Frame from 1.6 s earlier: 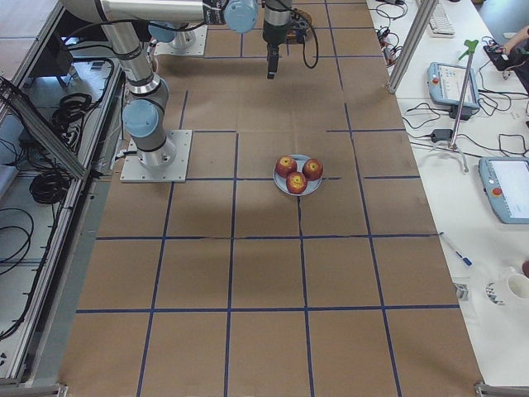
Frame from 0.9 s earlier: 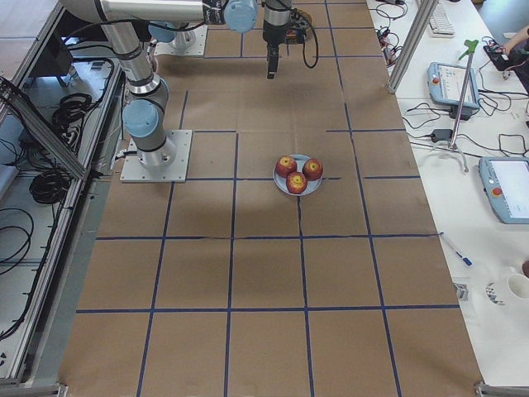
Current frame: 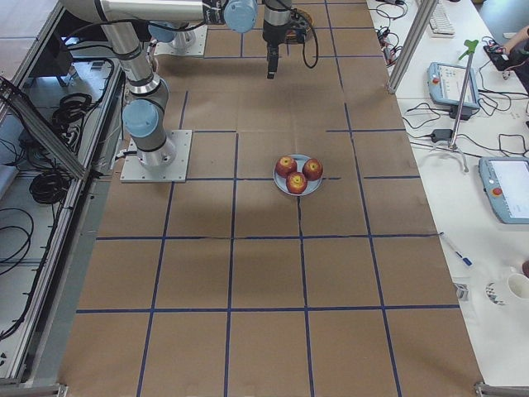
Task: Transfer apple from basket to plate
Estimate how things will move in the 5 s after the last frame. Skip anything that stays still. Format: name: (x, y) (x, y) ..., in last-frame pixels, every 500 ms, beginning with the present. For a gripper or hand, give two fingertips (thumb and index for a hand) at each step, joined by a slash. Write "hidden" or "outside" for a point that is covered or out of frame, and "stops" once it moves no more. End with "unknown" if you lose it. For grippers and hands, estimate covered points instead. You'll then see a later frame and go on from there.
robot's left gripper: outside/(266, 3) outside outside outside/(273, 5) (289, 7)/(286, 18) (292, 15)/(289, 26) (291, 19)/(288, 29) (291, 25)/(288, 34) (295, 26)/(293, 32) (309, 24)/(308, 30) (310, 58)/(310, 65)

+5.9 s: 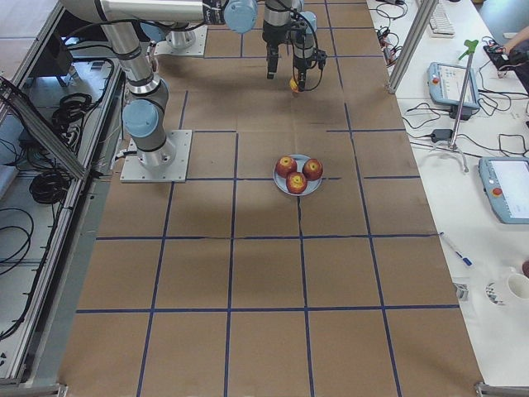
human hand: (501, 51)/(495, 50) (496, 39)/(492, 38) (492, 29)/(488, 27) (488, 23)/(484, 21) (484, 17)/(480, 15) (488, 20)/(481, 18) (497, 26)/(488, 23) (510, 37)/(506, 33) (512, 35)/(507, 31) (513, 34)/(509, 28) (515, 33)/(511, 27)
robot's left gripper: (302, 83)/(301, 91) (301, 81)/(301, 90) (304, 51)/(304, 64) outside/(286, 7) outside outside outside outside stops
robot's right gripper: (270, 62)/(270, 78) (270, 62)/(270, 78) (270, 62)/(270, 78) (270, 62)/(270, 78) (272, 62)/(272, 78) (278, 60)/(278, 76) (285, 54)/(284, 69) (291, 51)/(289, 65) (291, 60)/(290, 73) (295, 73)/(294, 86) (298, 79)/(298, 91)

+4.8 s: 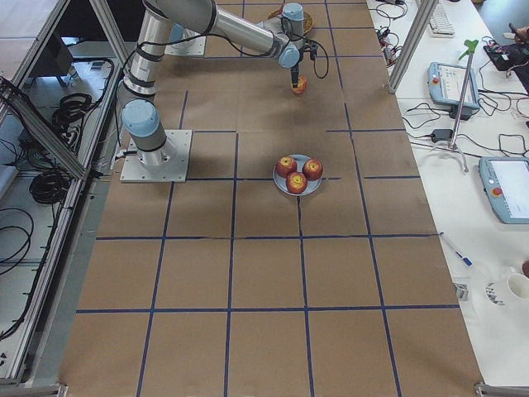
yellow-red apple: (298, 84) (301, 82) (303, 80) (305, 85) (306, 93) (304, 115) (299, 144) (297, 154) (296, 161) stops
robot's right gripper: (296, 76)/(296, 89) (299, 80)/(299, 93) (302, 82)/(302, 90) (308, 71)/(308, 78) (308, 85)/(310, 93) (303, 121)/(307, 131) (298, 144)/(302, 155) (295, 157)/(299, 168) (294, 160)/(297, 171) (294, 156)/(299, 173) (299, 148)/(306, 167)

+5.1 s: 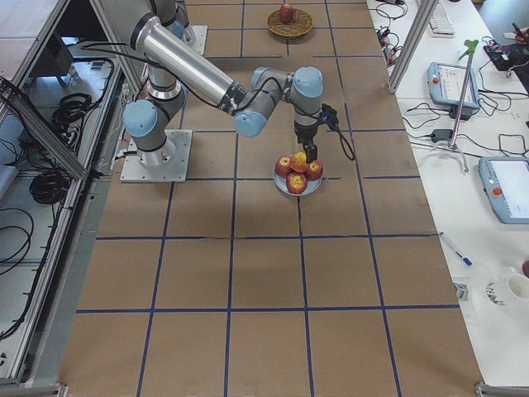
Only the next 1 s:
robot's right gripper: (300, 145)/(308, 164) (307, 108)/(314, 126) (296, 69)/(300, 87)

